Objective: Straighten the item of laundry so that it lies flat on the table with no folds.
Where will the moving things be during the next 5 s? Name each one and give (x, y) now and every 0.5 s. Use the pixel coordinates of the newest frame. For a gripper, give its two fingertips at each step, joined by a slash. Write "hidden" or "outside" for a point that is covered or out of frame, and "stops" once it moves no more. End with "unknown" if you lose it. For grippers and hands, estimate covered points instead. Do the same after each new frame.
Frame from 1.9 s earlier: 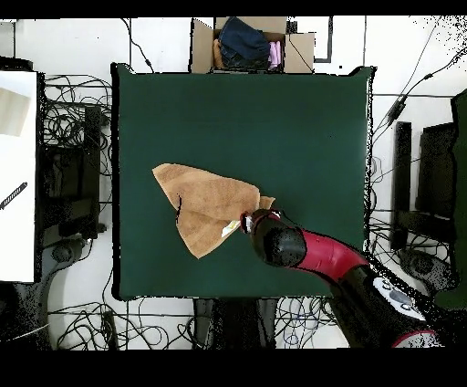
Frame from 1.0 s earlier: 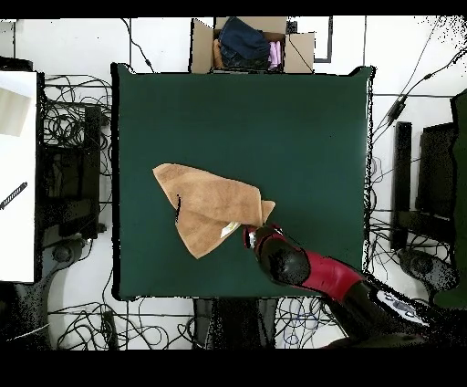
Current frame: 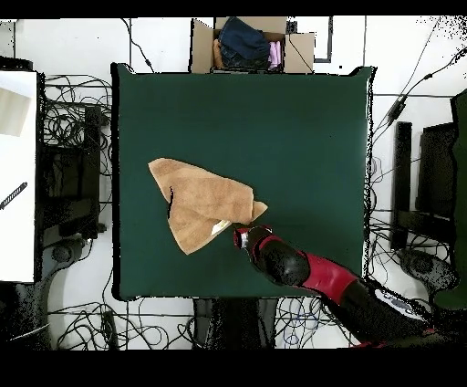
tan towel: (203, 202) (199, 200) (196, 199) (195, 197) (192, 194) (192, 194) (192, 194) (195, 197) (202, 201) (208, 205) (211, 207)
gripper: (233, 225)/(245, 222) (225, 226)/(237, 223) (223, 229)/(234, 226) (221, 228)/(233, 224) (227, 223)/(227, 223) (229, 221)/(229, 221) (232, 223)/(232, 223) (236, 229)/(236, 229) (247, 234)/(247, 234) (258, 234)/(258, 234) (262, 234)/(262, 234)

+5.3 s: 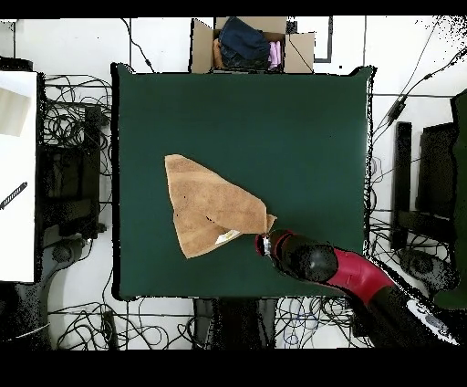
tan towel: (212, 207) (213, 208) (215, 209) (217, 210) (219, 210) (223, 210) (226, 211) (231, 211) (238, 212) (242, 212) (244, 213)
gripper: (262, 234)/(262, 234) (263, 234)/(263, 234) (266, 234)/(266, 234) (268, 235)/(268, 235) (271, 234)/(271, 234) (278, 234)/(278, 234) (284, 230)/(284, 230) (292, 227)/(292, 227) (298, 224)/(298, 224) (302, 223)/(302, 223) (305, 222)/(305, 222)

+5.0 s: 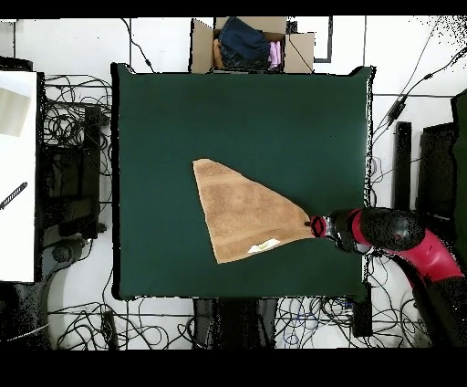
tan towel: (244, 213) (248, 213) (255, 213) (264, 214) (267, 214) (269, 214) (270, 214) (274, 215) (278, 215) stops
gripper: (306, 221)/(306, 221) (310, 220)/(310, 220) (317, 221)/(317, 221) (327, 222)/(327, 222) (330, 221)/(330, 221) (330, 221)/(330, 221) (332, 221)/(332, 221) (336, 221)/(336, 221) (341, 220)/(341, 220) (338, 221)/(349, 219) (338, 223)/(349, 220)

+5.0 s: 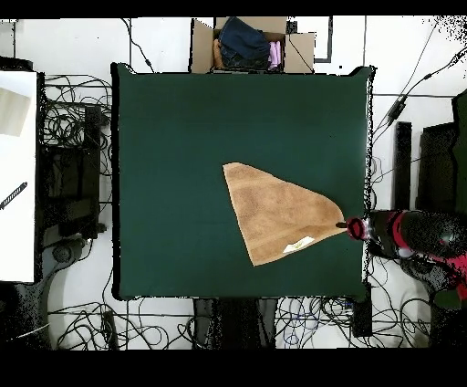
gripper: (339, 222)/(351, 220) (322, 224)/(335, 220) (293, 225)/(306, 219) (274, 236)/(288, 229) (266, 252)/(279, 245) (256, 263)/(270, 256) (252, 274)/(265, 268) (250, 279)/(263, 272) (256, 280)/(269, 274) (256, 285)/(269, 280) (244, 294)/(257, 289)

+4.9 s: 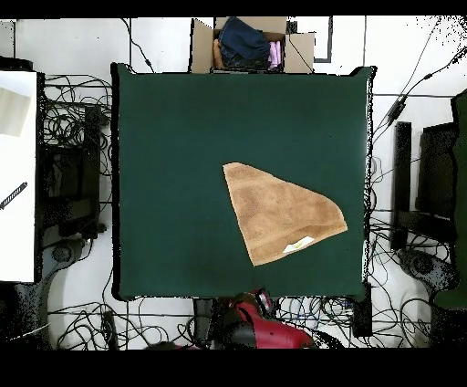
gripper: (247, 292)/(259, 287) (239, 304)/(252, 300) (235, 325)/(249, 321) (233, 330)/(248, 327) (239, 322)/(253, 319) (247, 303)/(262, 301) (251, 278)/(266, 277) (252, 271)/(266, 269) (250, 265)/(264, 262) (246, 268)/(260, 265) (239, 280)/(253, 277)

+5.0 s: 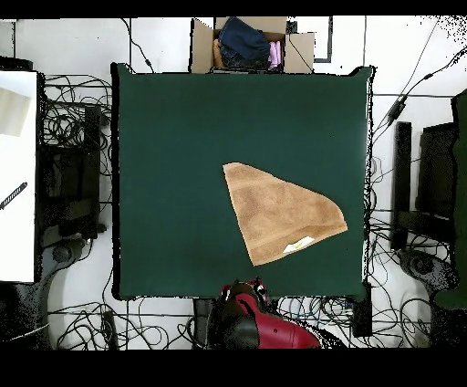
gripper: (239, 280)/(253, 277) (236, 284)/(250, 281) (234, 286)/(247, 282) (231, 288)/(243, 284) (228, 288)/(240, 284) (227, 292)/(239, 288) (227, 304)/(240, 300) (226, 308)/(239, 304) (227, 305)/(240, 301) (230, 300)/(242, 296) (236, 292)/(248, 288)

